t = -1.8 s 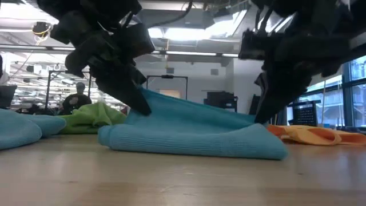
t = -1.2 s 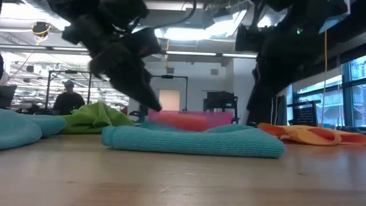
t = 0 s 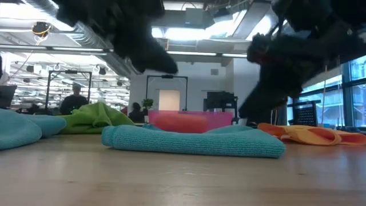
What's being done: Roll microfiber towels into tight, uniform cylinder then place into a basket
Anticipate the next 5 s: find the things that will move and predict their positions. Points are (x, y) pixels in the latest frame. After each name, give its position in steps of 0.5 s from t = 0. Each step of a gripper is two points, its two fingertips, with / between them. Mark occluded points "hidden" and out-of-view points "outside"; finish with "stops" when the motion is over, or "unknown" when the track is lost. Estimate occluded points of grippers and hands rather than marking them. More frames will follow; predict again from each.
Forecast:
robot's left gripper: (176, 70)/(174, 66) (168, 43)/(165, 38) (171, 42)/(168, 39) (170, 13)/(167, 4) (165, 28)/(162, 22) (158, 82)/(148, 77) (147, 121)/(127, 131) (135, 129)/(112, 143) (138, 141)/(117, 157) (137, 145)/(125, 155) (129, 151)/(129, 152)
robot's right gripper: (239, 112)/(240, 116) (216, 86)/(218, 87) (203, 68)/(205, 69) (220, 51)/(218, 57) (254, 54)/(245, 62) (269, 89)/(251, 95) (286, 134)/(261, 129) (273, 138)/(248, 122) (273, 177)/(251, 152) (270, 175)/(253, 154) (266, 168)/(259, 161)

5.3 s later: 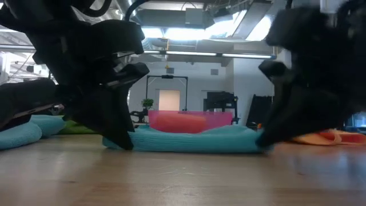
teal microfiber towel: (189, 140) (180, 127) (176, 133) (169, 134) (161, 133) (153, 130) (145, 119) (141, 115) (147, 137) (145, 139) (153, 135)
robot's left gripper: (125, 152)/(125, 152) (110, 113)/(110, 113) (105, 124)/(105, 124) (88, 110)/(88, 110) (103, 132)/(103, 132) (106, 135)/(106, 135) (90, 129)/(90, 129) (84, 90)/(84, 90) (79, 140)/(79, 140) (86, 144)/(84, 144) (110, 129)/(100, 126)
robot's right gripper: (261, 146)/(260, 145) (266, 125)/(265, 125) (261, 123)/(260, 124) (249, 109)/(249, 110) (234, 133)/(234, 134) (218, 131)/(219, 131) (220, 130)/(220, 130) (218, 110)/(218, 111) (224, 137)/(224, 138) (222, 157)/(222, 158) (222, 158)/(223, 159)

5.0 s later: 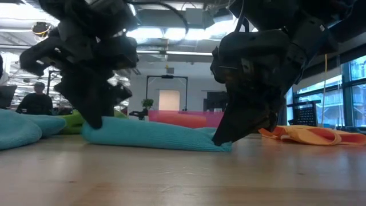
teal microfiber towel: (153, 135) (153, 135) (153, 136) (153, 136) (152, 137) (155, 136) (148, 133) (145, 130) (139, 127) (135, 127) (135, 126)
robot's left gripper: (110, 129)/(100, 126) (122, 94)/(107, 93) (131, 118)/(115, 129) (134, 134)/(118, 147) (124, 147)/(119, 150) (123, 149)/(122, 149) (119, 130)/(119, 130) (122, 122)/(122, 122) (115, 117)/(115, 117) (111, 114)/(111, 114) (114, 113)/(114, 113)
robot's right gripper: (222, 158)/(223, 159) (223, 159)/(223, 159) (221, 158)/(221, 159) (221, 159)/(221, 159) (206, 144)/(208, 146) (216, 105)/(215, 101) (216, 95)/(212, 89) (208, 118)/(200, 102) (193, 152)/(189, 122) (186, 132)/(185, 109) (186, 134)/(183, 107)

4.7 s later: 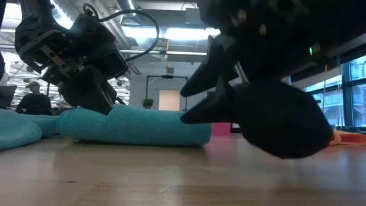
teal microfiber towel: (134, 126) (135, 126) (131, 126) (127, 128) (122, 131) (121, 133) (122, 134) (132, 134) (134, 132) (135, 133) (136, 135)
robot's left gripper: (112, 114)/(112, 114) (114, 113)/(114, 113) (111, 111)/(111, 111) (109, 112)/(109, 112) (73, 127)/(73, 127) (66, 135)/(66, 135) (88, 131)/(88, 131) (120, 129)/(111, 126) (132, 107)/(121, 107) (134, 115)/(121, 123) (133, 138)/(117, 149)
robot's right gripper: (181, 122)/(181, 97) (185, 138)/(183, 112) (183, 142)/(183, 128) (192, 137)/(192, 136) (180, 116)/(180, 116) (167, 149)/(167, 149) (180, 141)/(180, 141) (183, 147)/(184, 147) (185, 149)/(185, 150) stops

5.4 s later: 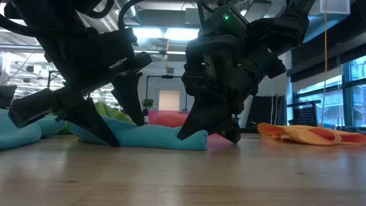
teal microfiber towel: (136, 134) (138, 136) (145, 133) (144, 133) (129, 132) (128, 129) (126, 122) (116, 126) (116, 129) (130, 129) (149, 129)
robot's left gripper: (141, 130)/(118, 148) (133, 146)/(122, 154) (129, 155)/(128, 155) (126, 150)/(125, 150) (118, 138)/(118, 138) (118, 130)/(118, 130) (118, 114)/(118, 114) (111, 123)/(111, 123) (113, 135)/(113, 135) (115, 136)/(114, 136) (138, 126)/(138, 126)
robot's right gripper: (186, 148)/(186, 149) (185, 147)/(186, 148) (184, 125)/(185, 127) (203, 115)/(205, 122) (211, 68)/(211, 72) (199, 92)/(194, 90) (179, 112)/(176, 102) (173, 111)/(176, 98) (165, 101)/(169, 93) (165, 114)/(167, 112) (195, 142)/(195, 141)

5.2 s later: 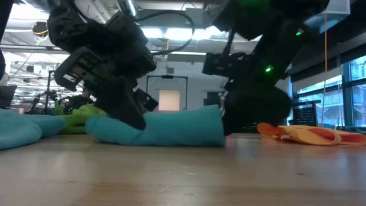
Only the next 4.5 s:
teal microfiber towel: (156, 129) (153, 130) (149, 130) (145, 131) (148, 131) (150, 131) (152, 131) (152, 131) (153, 132) (156, 133)
robot's left gripper: (144, 130)/(144, 130) (144, 134)/(144, 134) (148, 133)/(148, 133) (145, 131)/(138, 126) (141, 100)/(130, 97) (149, 107)/(137, 113) (163, 125)/(148, 138) (164, 125)/(148, 143) (163, 130)/(151, 146) (158, 144)/(158, 145)
robot's right gripper: (213, 140)/(213, 140) (208, 103)/(207, 102) (190, 134)/(190, 134) (189, 144)/(189, 144) (193, 148)/(193, 148) (192, 150)/(192, 150) (190, 149)/(191, 149) (190, 149)/(191, 149) (190, 149)/(190, 149) (191, 132)/(191, 133)

